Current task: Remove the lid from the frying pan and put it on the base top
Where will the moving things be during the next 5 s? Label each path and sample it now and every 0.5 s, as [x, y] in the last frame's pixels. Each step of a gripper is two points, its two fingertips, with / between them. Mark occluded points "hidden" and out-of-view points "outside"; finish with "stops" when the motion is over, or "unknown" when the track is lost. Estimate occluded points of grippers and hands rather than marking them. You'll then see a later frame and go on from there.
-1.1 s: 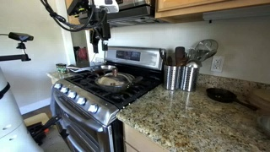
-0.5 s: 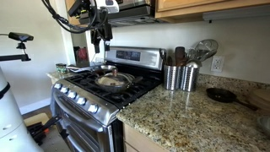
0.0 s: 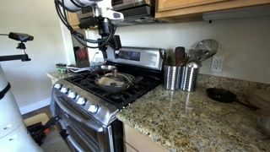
gripper: [117, 58]/[107, 58] [119, 62]/[108, 62] [119, 66]/[108, 64] [121, 69]/[110, 66] [121, 72]/[111, 69] [119, 73]/[111, 71] [119, 72]/[115, 72] [120, 71]/[113, 72] [123, 70]/[112, 70] [119, 69]/[108, 69] [118, 71]/[108, 70]

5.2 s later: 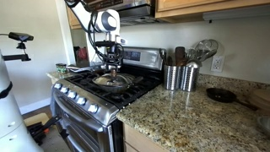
metal lid with wooden knob: [113, 79] [113, 79] [113, 79] [115, 73] [118, 68] [132, 67] [150, 73] [163, 86] [165, 102] [164, 108] [164, 109]
gripper: [118, 71]/[108, 70] [116, 73]/[110, 72] [116, 73]/[111, 72] [117, 69]/[112, 69] [119, 61]/[114, 61] [132, 59]/[127, 59] [151, 61]/[145, 61] [164, 77]/[158, 76] [166, 93]/[160, 90] [164, 100]/[159, 97] [168, 90]/[159, 86]

